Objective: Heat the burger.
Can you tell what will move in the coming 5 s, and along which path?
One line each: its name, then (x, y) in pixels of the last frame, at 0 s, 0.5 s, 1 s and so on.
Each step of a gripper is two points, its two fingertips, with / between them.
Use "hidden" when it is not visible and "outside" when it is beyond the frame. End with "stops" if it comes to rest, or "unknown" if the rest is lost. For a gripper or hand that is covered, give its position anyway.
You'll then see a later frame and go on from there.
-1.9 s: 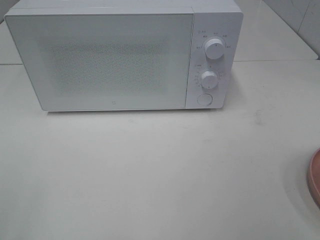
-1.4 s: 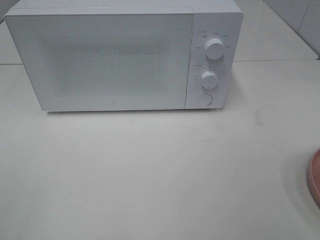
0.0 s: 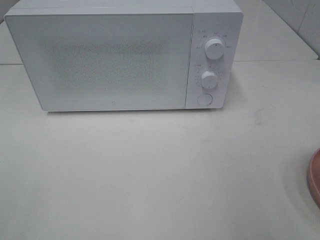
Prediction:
black robot gripper: outside outside outside outside outside (257, 97)/(263, 100) (250, 97)/(256, 99) (237, 92)/(243, 94) (221, 84)/(227, 86) (207, 84)/(213, 86) (204, 85)/(210, 86)

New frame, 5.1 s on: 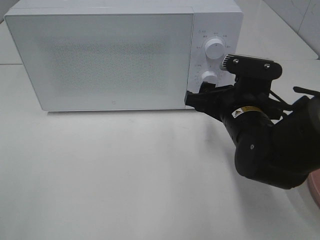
white microwave door: (106, 62) (106, 62) (106, 62) (106, 62) (106, 62) (106, 62) (106, 62) (105, 70) (88, 92) (75, 106) (69, 109)
black robot gripper: (204, 85)/(210, 86) (210, 91)/(213, 94) (217, 98)/(217, 102) (216, 100)/(216, 105) (210, 99)/(210, 104) (206, 98)/(206, 103) (205, 97)/(205, 102) (205, 97)/(205, 102) (205, 97)/(205, 101) (208, 95)/(208, 99) (214, 91)/(214, 95)

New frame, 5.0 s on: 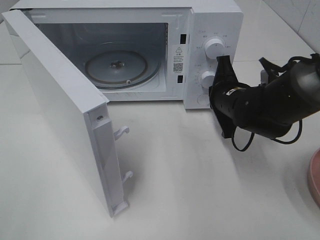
black robot gripper: (214, 91)/(214, 95) (221, 113)/(223, 116) (228, 135)/(232, 137) (235, 158)/(241, 158) (254, 169)/(271, 167) (274, 176)/(300, 172) (292, 169)/(319, 165) (293, 183)/(319, 176) (292, 188)/(317, 179) (289, 192)/(314, 181) (294, 193)/(314, 182)

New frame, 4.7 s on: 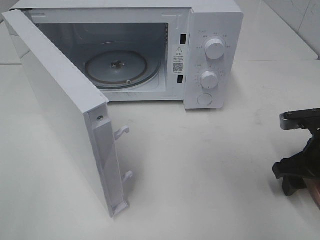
pink plate: (316, 178) hidden hidden hidden hidden hidden (316, 155) (308, 153) (300, 146) (283, 132) (263, 127)
burger: hidden hidden hidden hidden hidden hidden hidden (316, 132) (306, 122) (283, 106) (255, 101)
black robot gripper: (287, 194)/(313, 182) (298, 192)/(315, 182) (309, 190)/(317, 183) (318, 188)/(319, 182) (317, 184)/(319, 178) (315, 180)/(319, 174) (310, 179)/(315, 171) (308, 181)/(312, 172) (306, 176)/(310, 166) (299, 160)/(302, 150) (287, 155)/(290, 144)

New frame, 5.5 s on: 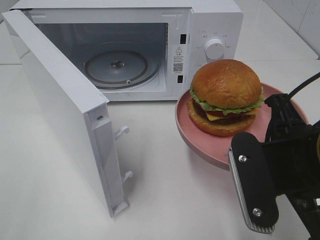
pink plate: (242, 125) (219, 123) (206, 130) (191, 128) (173, 117) (154, 106) (140, 100) (130, 95) (119, 82) (115, 76) (113, 70)
burger: (226, 97) (201, 96) (187, 107) (173, 109) (156, 99) (139, 89) (128, 83) (121, 80) (110, 69) (106, 63) (103, 55)
black robot gripper: (275, 152)/(278, 141) (260, 149)/(263, 138) (250, 153)/(253, 143) (232, 148)/(235, 139) (209, 134)/(211, 125) (185, 120)/(188, 111) (166, 111)/(168, 102) (153, 104)/(155, 96) (140, 92)/(142, 85) (132, 88)/(134, 81) (127, 84)/(128, 77)

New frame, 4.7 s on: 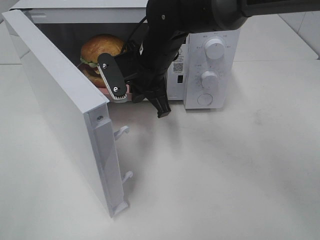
pink plate: (114, 74) (113, 67) (113, 66) (115, 64) stops
burger: (105, 61) (102, 51) (103, 50) (106, 49) stops
black robot gripper: (130, 87)/(131, 80) (126, 82)/(126, 75) (124, 82)/(125, 76) (124, 81)/(125, 74) (122, 83)/(123, 70) (126, 90)/(128, 71) (130, 98)/(133, 72) (136, 102)/(140, 73) (146, 107)/(151, 77) (164, 115)/(171, 83) (190, 126)/(198, 92)

